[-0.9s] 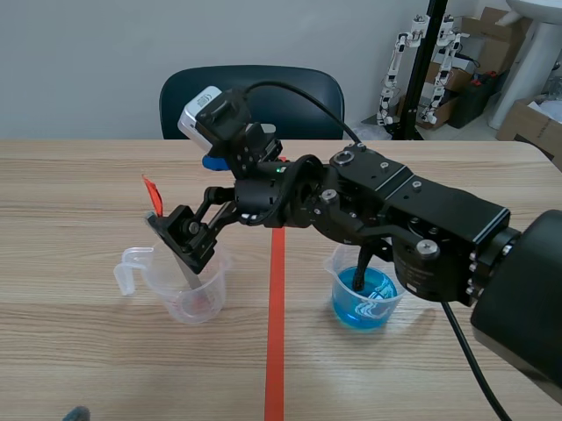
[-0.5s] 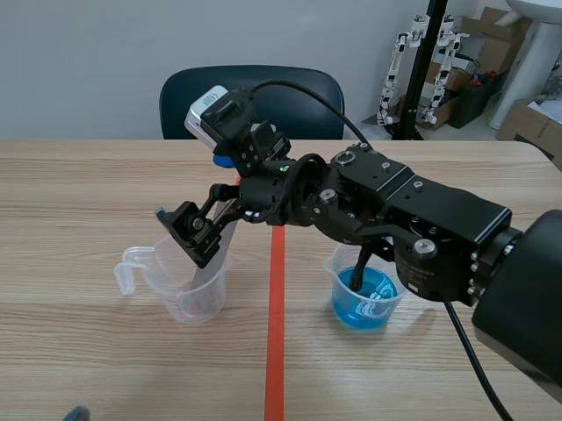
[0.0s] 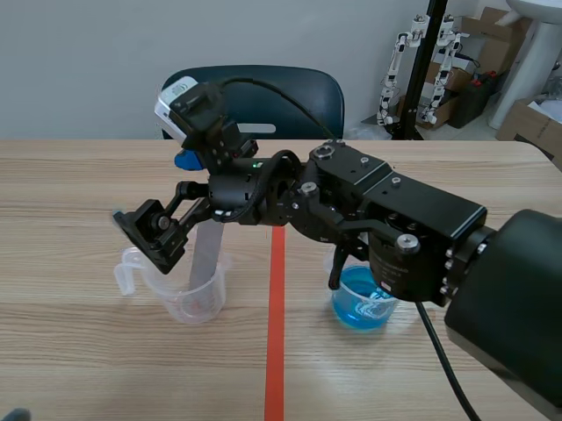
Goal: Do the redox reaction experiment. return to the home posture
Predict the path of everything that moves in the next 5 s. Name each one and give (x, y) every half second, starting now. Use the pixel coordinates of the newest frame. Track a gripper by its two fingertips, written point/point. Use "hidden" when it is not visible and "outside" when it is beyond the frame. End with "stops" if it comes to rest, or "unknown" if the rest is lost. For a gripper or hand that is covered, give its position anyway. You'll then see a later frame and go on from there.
metal strip with red loop: (209, 234) (189, 236) (188, 237) (197, 234) stops
robot's left gripper: outside/(9, 415) outside outside outside outside outside outside/(34, 181) outside/(76, 188) (13, 123)/(93, 215) stops
robot's right gripper: (125, 213)/(183, 164) (68, 251)/(129, 191) (83, 264)/(136, 197) (21, 151)/(99, 87) outside outside (349, 80)/(432, 28) (386, 147)/(472, 87) (377, 140)/(490, 63) (396, 183)/(514, 99) (406, 226)/(517, 134)

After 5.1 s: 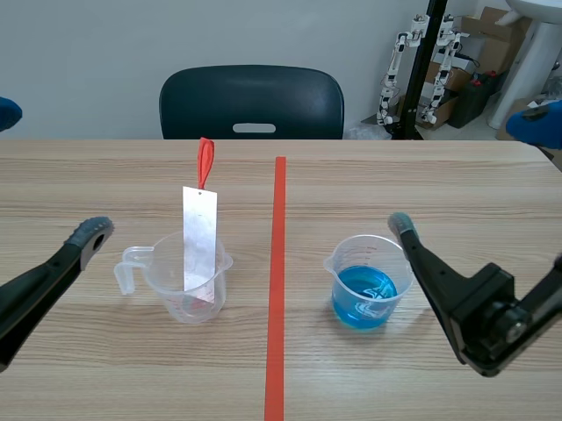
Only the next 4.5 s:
robot's left gripper: (13, 123)/(93, 215) (24, 154)/(95, 242) stops
robot's right gripper: (411, 218)/(525, 129) (412, 199)/(531, 106) (392, 220)/(500, 121) (393, 226)/(498, 127) (396, 233)/(497, 136) stops

